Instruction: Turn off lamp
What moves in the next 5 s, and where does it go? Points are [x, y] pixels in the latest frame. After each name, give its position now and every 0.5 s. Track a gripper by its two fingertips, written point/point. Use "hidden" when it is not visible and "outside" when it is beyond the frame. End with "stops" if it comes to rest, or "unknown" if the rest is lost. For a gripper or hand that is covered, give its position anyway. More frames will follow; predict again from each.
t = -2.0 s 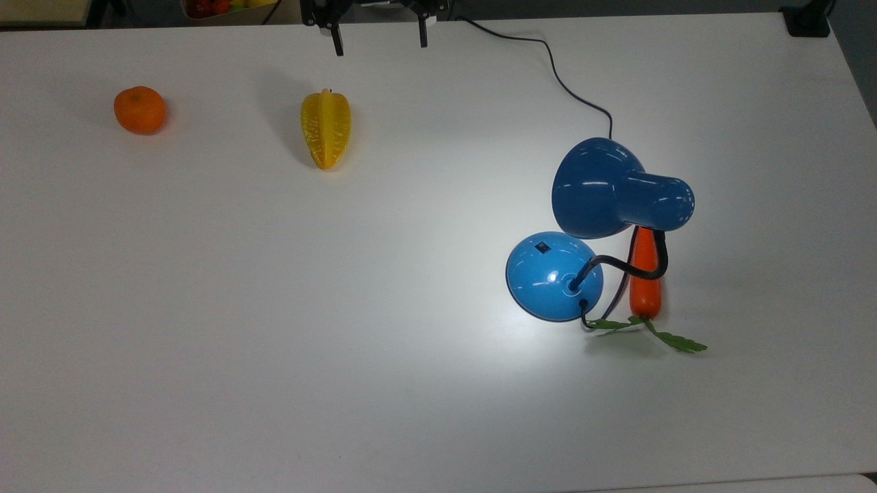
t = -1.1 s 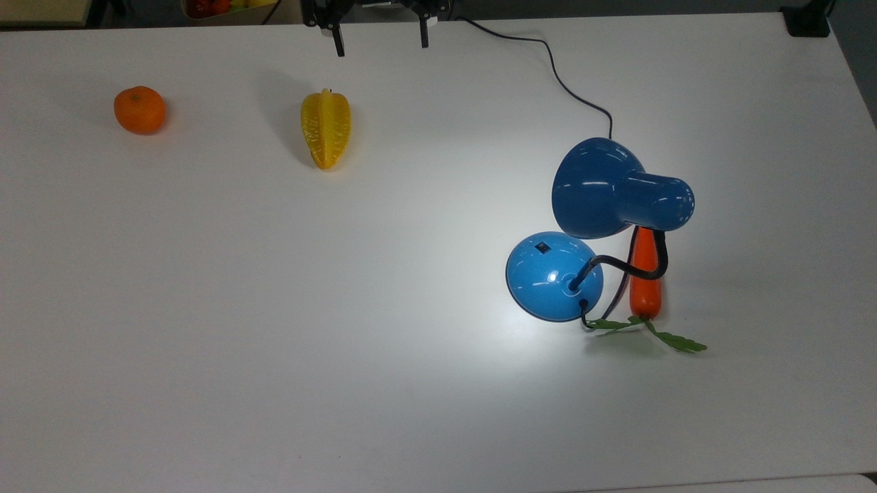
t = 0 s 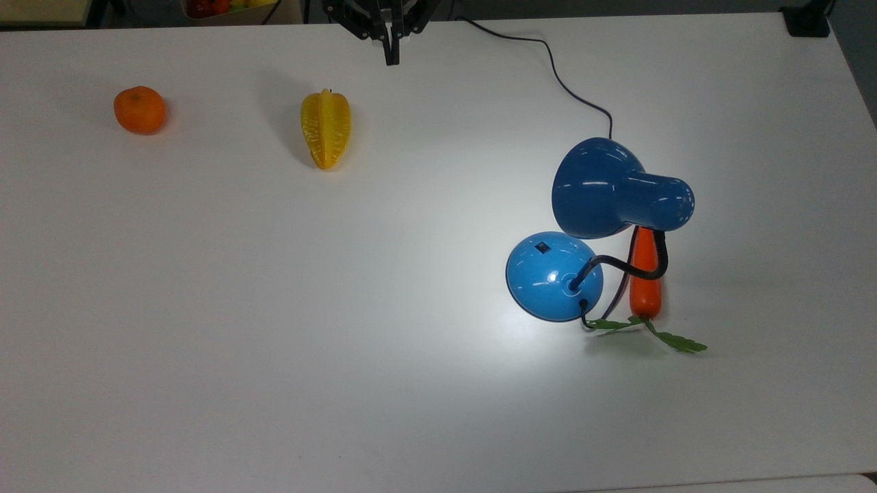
gripper: [389, 64]/[396, 64] [408, 67]/[415, 67] [426, 78]/[432, 77] [458, 101]/[465, 99] [478, 127]/[485, 125] [488, 155]/[495, 154] [505, 180]/[511, 177] [518, 201]/[524, 198] [527, 219]/[534, 216] [536, 225]/[541, 222] [534, 234]/[540, 233]

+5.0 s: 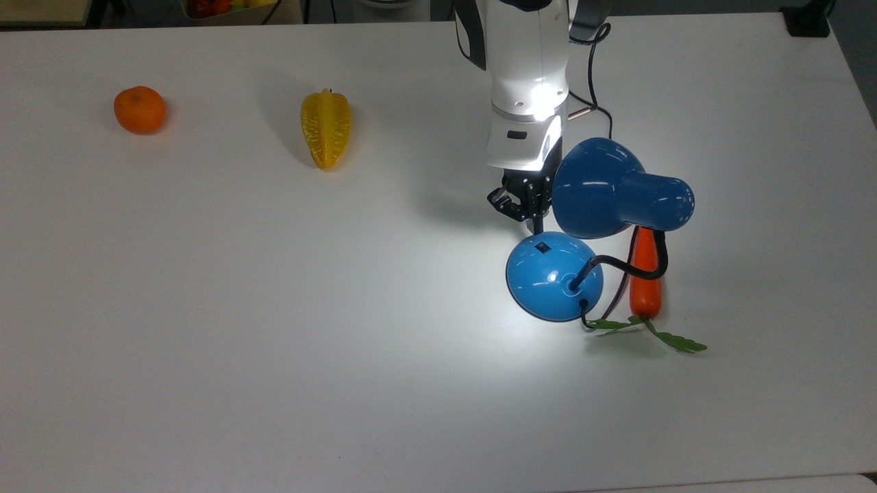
gripper: [534, 234]/[540, 233] [536, 242]/[541, 240] [539, 246]/[544, 243] [542, 247]/[548, 244] [542, 248]/[547, 245] [541, 248]/[547, 245] [540, 248]/[545, 245] [533, 243]/[538, 240] [522, 221]/[528, 218] [476, 146]/[507, 133] [346, 2]/[410, 28]

